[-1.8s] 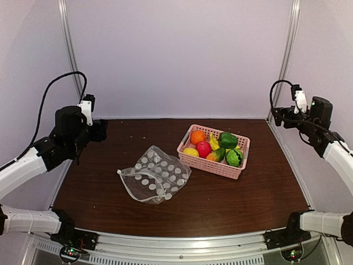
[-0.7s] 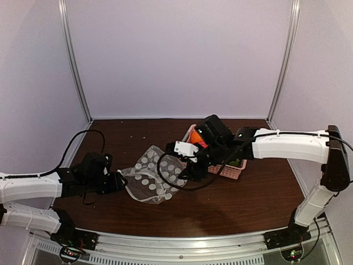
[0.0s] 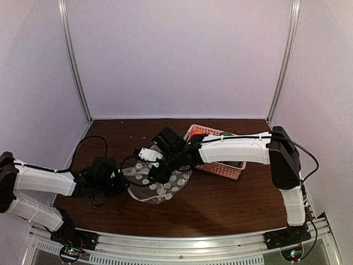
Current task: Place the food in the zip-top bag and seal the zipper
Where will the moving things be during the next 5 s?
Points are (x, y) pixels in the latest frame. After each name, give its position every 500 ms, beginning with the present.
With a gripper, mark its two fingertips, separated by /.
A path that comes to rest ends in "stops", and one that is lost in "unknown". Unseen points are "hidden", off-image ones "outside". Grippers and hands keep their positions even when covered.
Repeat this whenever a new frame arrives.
clear zip-top bag with white dots: (156, 175) (154, 166) (151, 148) (149, 147) (146, 149) (144, 146) (146, 144) (147, 144) (158, 157) (167, 151) (172, 141)
robot's left gripper: (126, 185)/(129, 184) (123, 164)/(123, 164) (113, 138)/(123, 133) (127, 149)/(134, 146) (128, 145)/(128, 145) (134, 133)/(134, 133) (136, 136)/(136, 136) (138, 133)/(138, 133) (124, 126)/(136, 125) (135, 145)/(145, 150) (155, 145)/(167, 152)
robot's right gripper: (149, 180)/(153, 171) (151, 166)/(151, 166) (151, 118)/(151, 118) (149, 133)/(149, 133) (153, 162)/(153, 151) (160, 180)/(156, 167) (160, 175)/(157, 162) (158, 165)/(158, 165) (161, 153)/(161, 153) (181, 124)/(181, 124) (184, 121)/(184, 121)

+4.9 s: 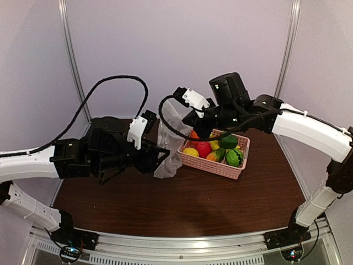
clear zip-top bag with white dots: (172, 140) (172, 143) (170, 150) (168, 172) (176, 189) (187, 195) (191, 198) (193, 200) (170, 171) (143, 156) (147, 157)
robot's left gripper: (156, 145)/(169, 152) (152, 146)/(155, 147) (142, 150)/(153, 157) (130, 100)/(148, 100) (153, 129)/(170, 132) (157, 156)/(168, 158) (167, 162)/(171, 162) (171, 168)/(173, 169) (160, 147)/(160, 147) (148, 140)/(148, 140) (159, 150)/(159, 150)
robot's right gripper: (184, 121)/(184, 121) (186, 121)/(186, 121) (194, 115)/(194, 115) (184, 136)/(184, 136) (169, 157)/(169, 157) (169, 167)/(169, 167) (174, 170)/(174, 170) (173, 173)/(173, 173) (182, 176)/(180, 151) (217, 137)/(226, 122) (221, 146)/(232, 135)

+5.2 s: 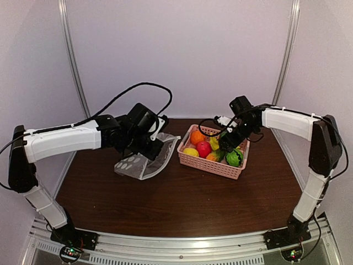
clear zip-top bag with white dots: (149, 158) (150, 156) (148, 159) (151, 156) (156, 157) (160, 157) (160, 156) (162, 156) (167, 156) (168, 156) (157, 129)
small striped toy watermelon: (234, 158) (234, 158) (235, 158) (235, 154) (212, 139) (192, 132) (179, 143) (170, 150) (159, 176) (158, 178) (160, 156)
robot's left gripper: (158, 148)/(158, 148) (159, 147)/(159, 147) (159, 150)/(159, 150) (158, 146)/(158, 146) (161, 147)/(162, 147) (164, 136)/(164, 136) (163, 135)/(163, 135) (165, 136)/(165, 136) (163, 137)/(163, 137) (163, 137)/(163, 137) (138, 120)/(138, 120)
robot's right gripper: (221, 149)/(233, 138) (229, 150)/(241, 139) (233, 161)/(243, 151) (234, 156)/(242, 149) (221, 136)/(227, 128) (189, 137)/(192, 128) (174, 147)/(177, 139) (168, 153)/(174, 145) (178, 148)/(188, 136) (184, 148)/(189, 144) (169, 112)/(169, 112)

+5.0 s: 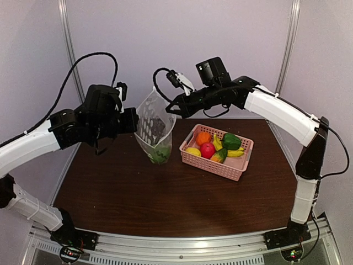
clear zip-top bag with white dots: (156, 126) (151, 152) (153, 138) (150, 151) (149, 156) (149, 156) (149, 156) (149, 156) (151, 156) (153, 155) (156, 155)
small striped toy watermelon: (160, 154) (148, 176) (151, 166) (138, 170) (132, 172) (132, 172) (132, 172) (132, 172) (135, 171) (138, 171) (141, 171)
green toy bell pepper: (231, 142) (231, 142) (231, 142) (231, 142) (231, 142) (231, 142) (231, 142) (229, 142) (215, 138) (198, 133) (181, 128)
robot's left gripper: (138, 118)/(138, 118) (144, 132)/(144, 132) (140, 119)/(140, 119) (147, 135)/(147, 135) (155, 141)/(155, 141) (155, 140)/(155, 140) (155, 140)/(156, 140) (156, 140)/(156, 140) (156, 139)/(156, 139) (159, 138)/(159, 138) (161, 135)/(161, 135)
robot's right gripper: (168, 111)/(168, 111) (169, 125)/(177, 119) (229, 116)/(237, 113) (235, 131)/(244, 124) (235, 145)/(242, 132) (232, 145)/(238, 132) (231, 146)/(236, 135) (230, 147)/(234, 137) (230, 148)/(234, 140) (229, 133)/(233, 126) (192, 131)/(193, 124)

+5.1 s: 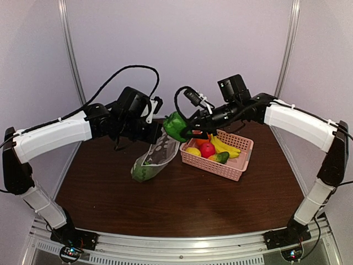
clear zip-top bag with white dots: (156, 155) (157, 154) (159, 150) (160, 149) (164, 150) (164, 149) (163, 144) (159, 142) (155, 148) stops
small striped toy watermelon: (142, 171) (144, 172) (147, 174) (149, 173) (155, 174) (153, 175) (157, 171) (155, 169) (144, 173) stops
green toy bell pepper: (177, 127) (171, 129) (173, 137) (167, 134) (169, 136) (163, 156) (163, 155) (161, 154) (155, 160) stops
robot's left gripper: (161, 134)/(161, 134) (158, 131)/(158, 131) (154, 129)/(154, 129) (156, 129)/(156, 128) (156, 131)/(156, 131) (154, 134)/(154, 134) (154, 135)/(154, 135) (135, 118)/(135, 118) (143, 128)/(143, 128) (144, 129)/(144, 129) (146, 129)/(146, 129)
robot's right gripper: (181, 134)/(183, 128) (169, 134)/(172, 131) (173, 142)/(178, 139) (167, 139)/(176, 134) (167, 141)/(178, 136) (176, 125)/(190, 118) (181, 137)/(183, 136) (168, 111)/(168, 111) (168, 125)/(177, 120) (212, 130)/(221, 124) (210, 150)/(219, 143)

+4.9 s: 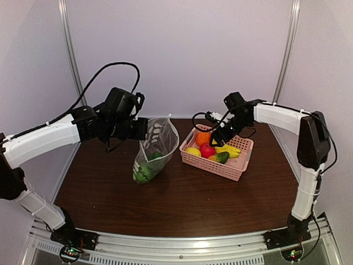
red toy apple: (207, 150) (207, 150) (207, 150) (209, 148) (211, 138) (204, 131) (187, 141) (171, 150) (164, 159) (161, 167) (161, 167)
robot's right gripper: (211, 145)/(220, 138) (206, 150)/(216, 144) (205, 151)/(214, 146) (205, 151)/(213, 146) (213, 136)/(221, 131) (202, 131)/(207, 123) (174, 134)/(178, 124) (169, 142)/(174, 132) (168, 136)/(177, 124) (209, 127)/(218, 117) (229, 151)/(234, 141)

